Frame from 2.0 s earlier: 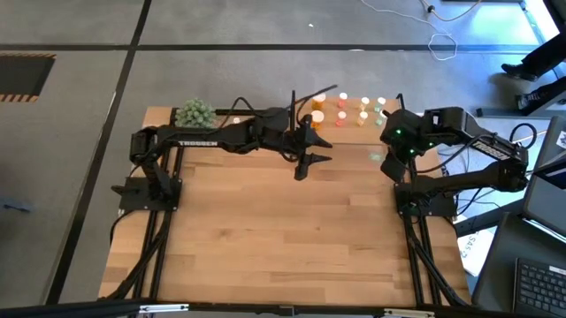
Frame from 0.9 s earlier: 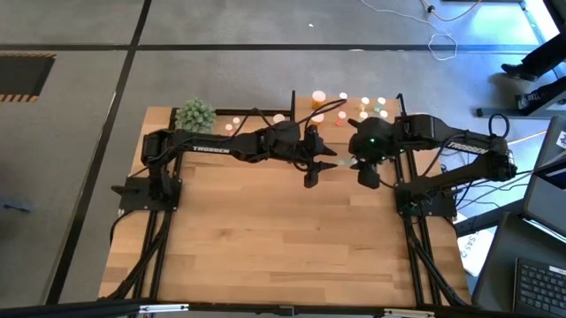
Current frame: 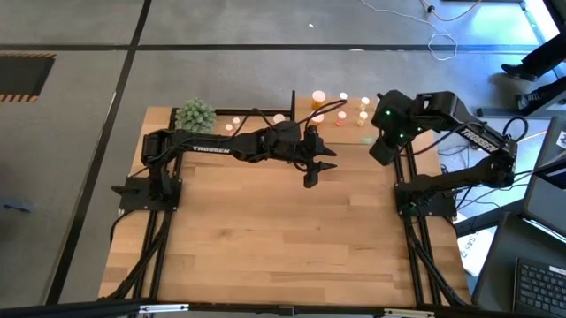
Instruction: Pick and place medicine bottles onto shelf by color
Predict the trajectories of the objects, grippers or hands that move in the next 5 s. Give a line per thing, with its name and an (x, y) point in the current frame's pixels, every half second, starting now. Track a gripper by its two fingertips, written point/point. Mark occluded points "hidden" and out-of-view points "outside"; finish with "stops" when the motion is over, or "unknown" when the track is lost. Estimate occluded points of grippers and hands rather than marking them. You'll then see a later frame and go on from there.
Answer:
green medicine bottle with white cap: (371, 140) (379, 149) (380, 155) (374, 147) (372, 147) (365, 151) (352, 154) (343, 155) (339, 156) stops
robot's left gripper: (336, 155)/(337, 165) (335, 149)/(336, 159) (335, 148)/(336, 158) (335, 148)/(336, 158) (336, 145)/(337, 155) (344, 144)/(345, 154) (343, 148)/(343, 157) (340, 151)/(341, 161) stops
robot's right gripper: (375, 148)/(379, 142) (387, 154)/(392, 149) (382, 163)/(387, 158) (378, 153)/(381, 147) (378, 153)/(381, 148) (374, 157)/(376, 151) (358, 161)/(359, 154) (349, 159)/(350, 152) (343, 161)/(344, 154) stops

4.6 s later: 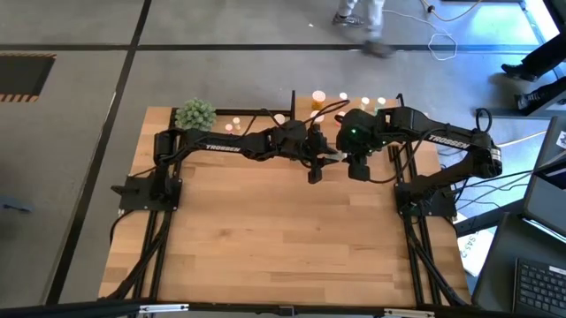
green medicine bottle with white cap: (336, 156) (336, 156) (335, 155) (337, 152) (342, 146) (343, 141) stops
robot's left gripper: (338, 154)/(339, 160) (338, 155)/(339, 159) (339, 154)/(339, 159) (338, 150)/(338, 155) (342, 145)/(342, 150) stops
robot's right gripper: (343, 161)/(343, 154) (343, 161)/(343, 154) (340, 161)/(341, 152) (341, 160)/(342, 147) (352, 153)/(353, 139) (360, 147)/(362, 133) (359, 146)/(359, 131) (347, 150)/(345, 134) (344, 148)/(343, 133) stops

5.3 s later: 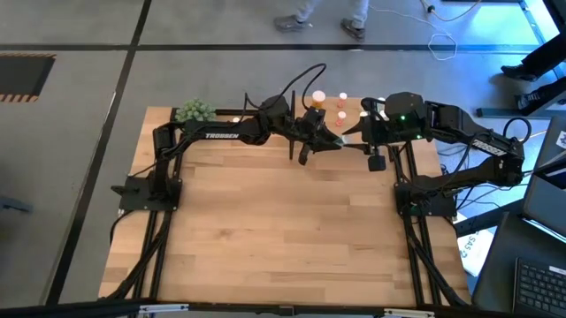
green medicine bottle with white cap: (341, 140) (341, 140) (342, 140) (343, 140) (347, 143) (359, 141) (379, 141) hidden (379, 112) (375, 111) (373, 113)
robot's left gripper: (342, 143)/(341, 146) (343, 140)/(342, 145) (344, 138)/(342, 146) (343, 134)/(341, 141) (341, 133)/(339, 140) (339, 128)/(337, 135) (339, 127)/(337, 135) (339, 126)/(337, 134) (328, 118)/(328, 127) (322, 108)/(323, 118) (322, 108)/(323, 118)
robot's right gripper: (344, 145)/(343, 135) (344, 145)/(343, 135) (344, 146)/(343, 136) (345, 145)/(344, 135) (348, 147)/(347, 138) (360, 145)/(363, 136) (383, 142)/(388, 137) (385, 133)/(390, 128) (383, 130)/(389, 125) stops

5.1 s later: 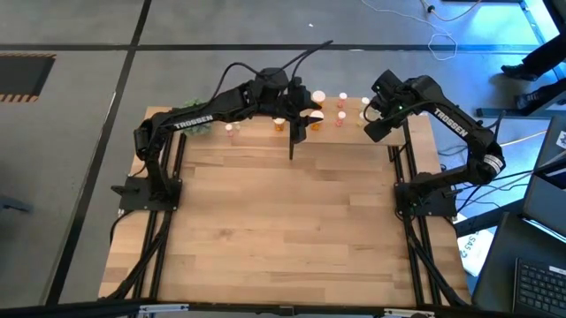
robot's right gripper: (379, 132)/(385, 128) (380, 130)/(385, 126) (378, 129)/(384, 125) (379, 129)/(385, 125) (376, 130)/(382, 126) (377, 129)/(382, 125) (376, 121)/(383, 116) (378, 127)/(385, 124) (378, 131)/(385, 128) stops

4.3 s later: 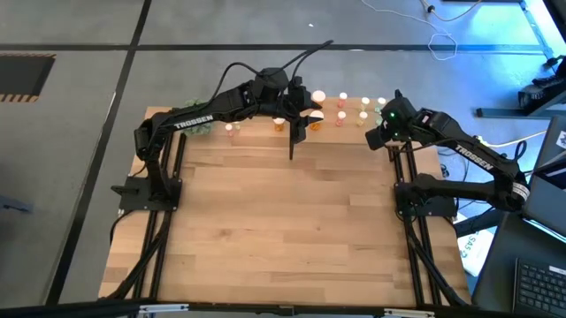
robot's left gripper: (322, 108)/(323, 118) (322, 108)/(323, 118) (322, 108)/(323, 118) (322, 108)/(323, 118) (322, 108)/(323, 118) (316, 110)/(317, 121) (282, 103)/(286, 111) (248, 100)/(255, 105) (237, 103)/(244, 108) (239, 112)/(245, 116) (237, 115)/(243, 119)
robot's right gripper: (377, 131)/(384, 128) (377, 131)/(384, 128) (377, 131)/(384, 128) (375, 132)/(385, 128) (375, 127)/(386, 122) (381, 119)/(392, 113) (362, 123)/(368, 111) (349, 142)/(349, 127) (333, 144)/(333, 129) (338, 135)/(342, 122) (334, 136)/(337, 124)

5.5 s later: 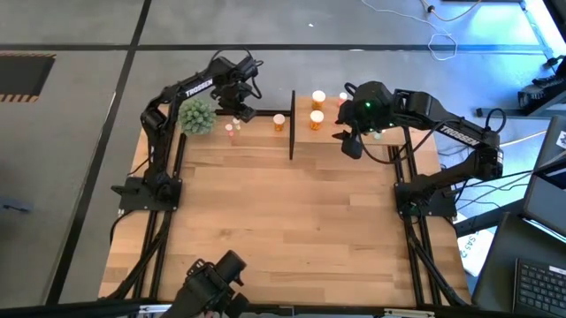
yellow medicine bottle with white cap: (237, 125) (237, 125) (237, 125) (237, 125) (237, 125) (237, 125) (237, 125) (237, 125) (245, 117) (264, 110) (284, 112)
robot's left gripper: (233, 115)/(239, 119) (235, 117)/(241, 121) (235, 116)/(241, 121) (236, 115)/(241, 120) (233, 120)/(239, 125) (235, 119)/(240, 123) (236, 119)/(240, 122) (236, 120)/(239, 123) (244, 111)/(247, 115) (263, 100)/(266, 104) (278, 102)/(280, 107)
robot's right gripper: (333, 136)/(336, 124) (332, 136)/(335, 123) (332, 136)/(335, 123) (332, 136)/(335, 123) (332, 136)/(335, 123) (332, 136)/(335, 123) (332, 136)/(335, 123) (332, 136)/(335, 123) (332, 136)/(336, 123) (327, 131)/(331, 118) (313, 127)/(316, 114)

